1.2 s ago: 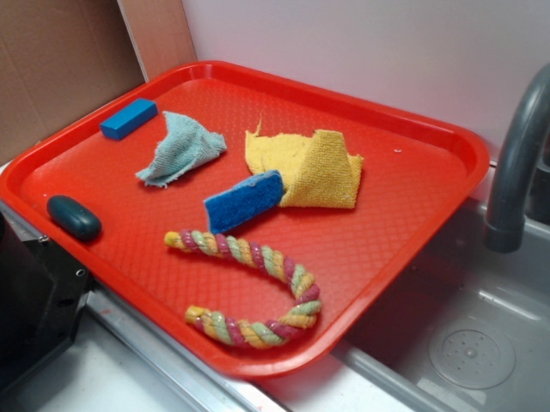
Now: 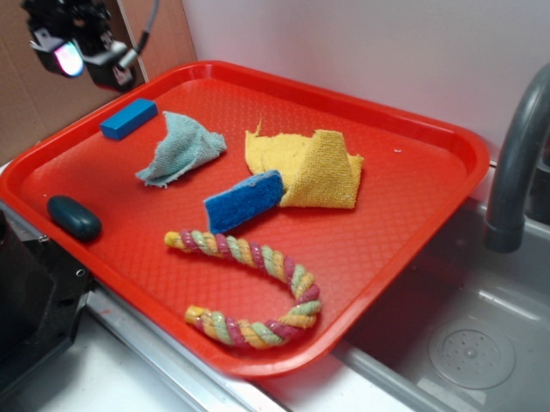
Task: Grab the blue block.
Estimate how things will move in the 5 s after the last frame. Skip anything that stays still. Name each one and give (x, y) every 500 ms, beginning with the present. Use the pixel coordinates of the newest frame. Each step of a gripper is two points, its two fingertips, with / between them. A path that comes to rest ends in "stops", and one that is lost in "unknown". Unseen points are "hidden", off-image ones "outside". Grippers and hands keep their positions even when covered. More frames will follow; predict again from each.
blue rectangular block: (129, 118) (129, 118) (129, 118) (129, 118) (130, 118) (135, 117) (140, 117) stops
light teal cloth: (181, 149) (181, 149) (181, 149) (181, 149) (181, 149) (182, 149) (183, 148) (184, 148) (189, 160) (192, 166) (192, 166)
robot's right gripper: (78, 78)/(122, 88) (91, 88)/(132, 100) (93, 95)/(133, 106) (100, 116)/(137, 128) (111, 120)/(148, 131) (119, 128)/(159, 130) (113, 123)/(162, 124) (111, 127)/(164, 129) (106, 117)/(159, 115) (104, 114)/(156, 112) (109, 112)/(159, 106)

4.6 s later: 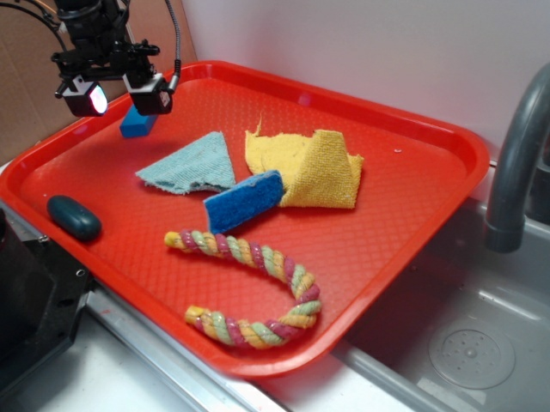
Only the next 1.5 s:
robot's right gripper: (104, 114)/(156, 112) (111, 114)/(161, 107) (121, 117)/(171, 112) (137, 138)/(186, 131)

